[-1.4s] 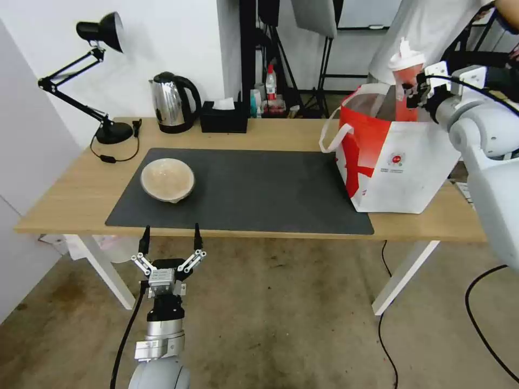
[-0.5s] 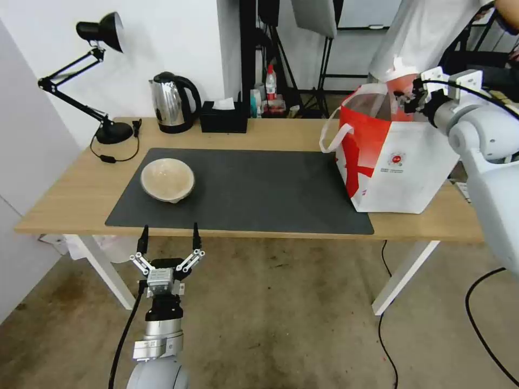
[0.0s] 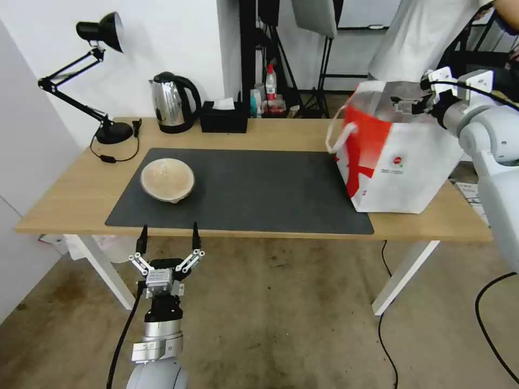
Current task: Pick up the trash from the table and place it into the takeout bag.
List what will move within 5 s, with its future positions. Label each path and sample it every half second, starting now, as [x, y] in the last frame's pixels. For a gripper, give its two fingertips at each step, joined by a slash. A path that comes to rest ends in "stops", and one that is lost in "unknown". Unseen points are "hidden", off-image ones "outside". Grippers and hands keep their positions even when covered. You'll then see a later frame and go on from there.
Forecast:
robot's left gripper: [148, 226]/[194, 224] [148, 227]/[196, 225] [151, 226]/[198, 225] [160, 228]/[207, 227] [157, 224]/[204, 224] [157, 224]/[204, 224] [154, 224]/[201, 223] [153, 223]/[200, 222] stops
robot's right gripper: [430, 85]/[392, 98] [441, 81]/[398, 96] [456, 45]/[401, 68] [448, 88]/[389, 108] [438, 126]/[378, 137] [406, 177]/[352, 184] [374, 200]/[323, 208] [369, 204]/[319, 212] [368, 212]/[319, 221] stops

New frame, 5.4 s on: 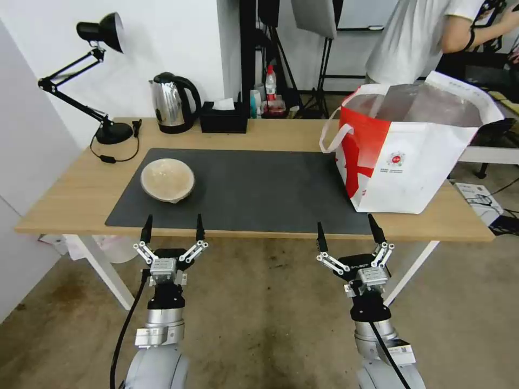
robot's left gripper: [152, 215]/[198, 215] [145, 196]/[190, 197] [156, 183]/[198, 190] [165, 173]/[203, 185] [162, 169]/[197, 185] [157, 171]/[191, 188] [155, 174]/[188, 191] [153, 175]/[185, 193] [154, 176]/[185, 193] [156, 175]/[187, 192] [159, 177]/[189, 195]

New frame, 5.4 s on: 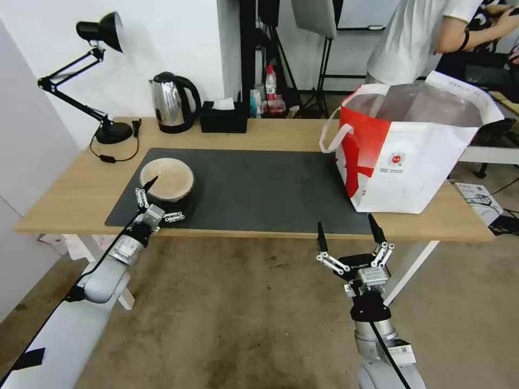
beige paper bowl: [166, 179] [166, 179] [166, 179] [165, 178] [155, 177] [158, 170] [164, 153] [187, 115] [234, 94] [275, 72] [307, 48]
robot's left gripper: [158, 178]/[188, 197] [157, 179]/[186, 197] [156, 180]/[185, 198] [161, 182]/[180, 193] [166, 186]/[169, 187] [165, 182]/[165, 182] [176, 162]/[176, 162] [198, 128]/[198, 128] [246, 106]/[246, 106] [289, 87]/[289, 87] [318, 58]/[318, 58]

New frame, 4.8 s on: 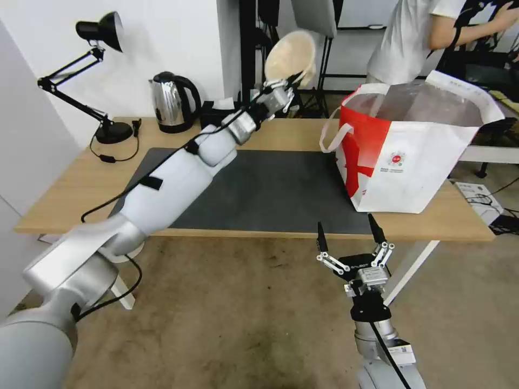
beige paper bowl: [291, 60] [330, 29] [354, 36] [371, 45] [369, 65] [372, 79] [372, 80] [381, 92] [385, 99] hidden hidden
robot's left gripper: [305, 70]/[305, 70] [346, 45]/[346, 45] [380, 46]/[380, 46] [382, 63]/[382, 63] [378, 80]/[378, 81] [378, 93]/[378, 93] [376, 87]/[377, 90] [374, 68]/[382, 93] [374, 62]/[386, 101] [386, 80]/[398, 115] [391, 63]/[402, 97]

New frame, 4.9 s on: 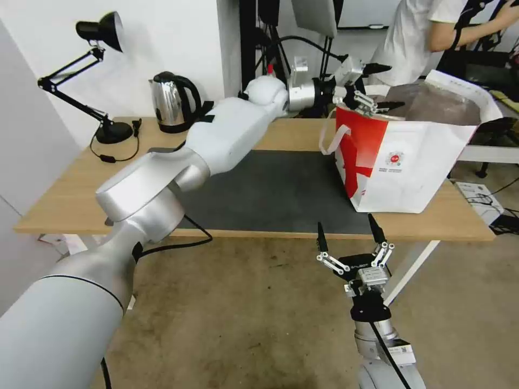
robot's left gripper: [390, 68]/[402, 102] [389, 31]/[403, 72] outside/[352, 9] [200, 32]/[244, 56] [139, 102]/[185, 116] [145, 165]/[190, 173] [168, 208]/[215, 217] [167, 212]/[214, 220] [170, 216]/[217, 224] stops

